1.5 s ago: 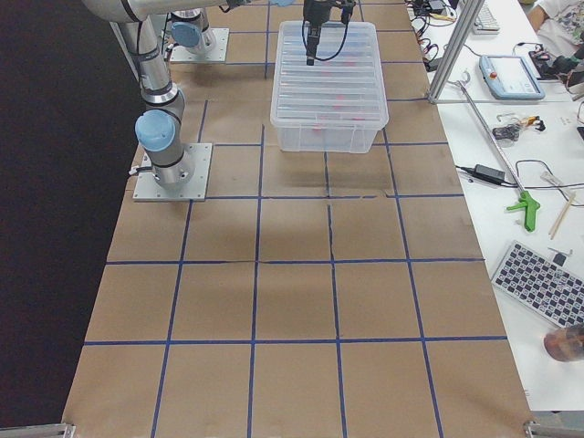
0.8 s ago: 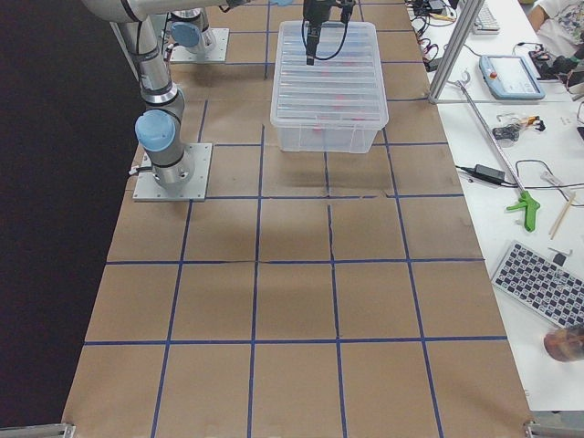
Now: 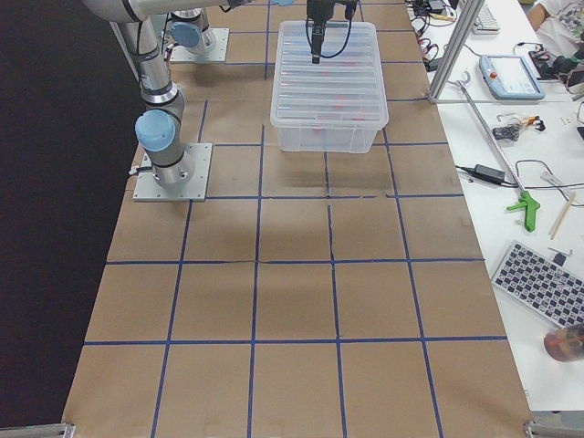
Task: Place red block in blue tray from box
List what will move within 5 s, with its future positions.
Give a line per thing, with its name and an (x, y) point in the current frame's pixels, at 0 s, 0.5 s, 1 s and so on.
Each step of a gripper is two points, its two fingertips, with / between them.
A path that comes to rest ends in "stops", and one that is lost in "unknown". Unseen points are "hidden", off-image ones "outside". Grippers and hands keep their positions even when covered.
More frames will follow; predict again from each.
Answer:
clear plastic box lid: (328, 71) (328, 71) (328, 71) (328, 71) (329, 72) (329, 72) (329, 75) (329, 82) (329, 88) (328, 95) (328, 103)
robot's left gripper: outside outside outside outside outside outside outside outside outside outside/(316, 3) (333, 9)/(313, 11)
robot's right gripper: (319, 46)/(315, 63) (321, 54)/(317, 71) (323, 92)/(319, 111) (318, 113)/(314, 131) (314, 118)/(312, 137) (317, 122)/(318, 141) (318, 132)/(319, 150) (317, 142)/(318, 161) (316, 148)/(317, 168) (315, 155)/(315, 175) (314, 161)/(314, 182)

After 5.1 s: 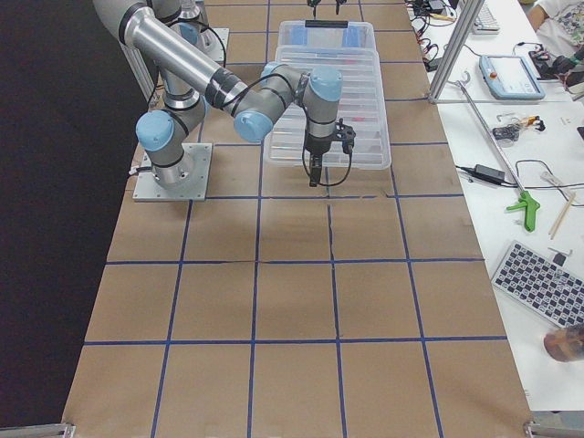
clear plastic box lid: (328, 104) (327, 109) (327, 115) stops
robot's left gripper: (335, 12)/(314, 14) (339, 35)/(319, 36) (335, 55)/(316, 56) (334, 66)/(315, 66) (328, 68)/(319, 68) (328, 54)/(320, 54) (328, 27)/(320, 27) outside outside/(318, 0) (329, 24)/(322, 25) (332, 32)/(322, 33)
robot's right gripper: (313, 163)/(313, 184) (310, 173)/(310, 195) (310, 177)/(309, 199) (313, 179)/(313, 201) (319, 174)/(319, 196) (322, 136)/(321, 157) (323, 70)/(319, 90) (316, 35)/(311, 54) (317, 36)/(312, 54) (325, 51)/(320, 71) (333, 90)/(331, 113)

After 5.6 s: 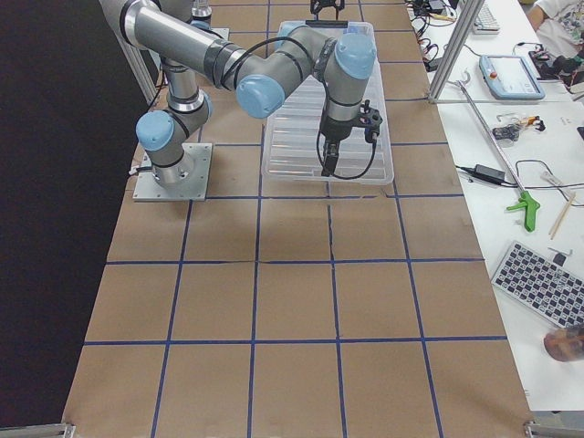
clear plastic box lid: (328, 116) (328, 116) (328, 116) (328, 116) (328, 113) (328, 110) (328, 106) (328, 101) (328, 95) (328, 90) (328, 85)
robot's left gripper: (336, 19)/(318, 21) (334, 1)/(315, 4) outside outside outside outside outside outside outside outside outside
robot's right gripper: (328, 147)/(326, 172) (323, 178)/(322, 203) (319, 193)/(318, 218) (315, 195)/(312, 219) (316, 188)/(313, 212) (310, 180)/(306, 204) (310, 171)/(308, 195) (313, 162)/(312, 185) (315, 154)/(314, 177) (314, 150)/(313, 173) (313, 142)/(313, 164)

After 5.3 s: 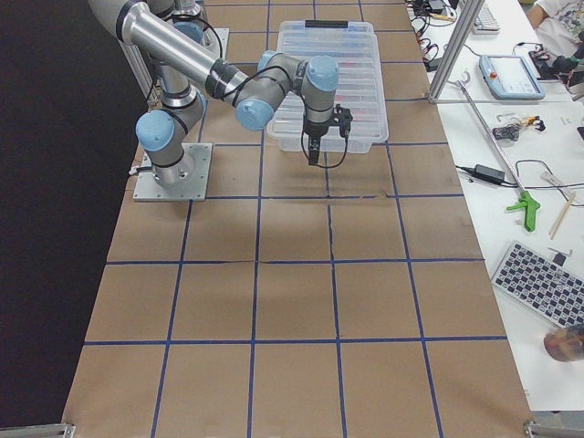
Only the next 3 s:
clear plastic box lid: (328, 83) (328, 79) (328, 74) stops
robot's right gripper: (313, 141)/(312, 163) (313, 132)/(313, 154) (314, 125)/(314, 147) (324, 109)/(324, 130) (326, 67)/(326, 87) (321, 52)/(322, 71) (318, 47)/(319, 65)

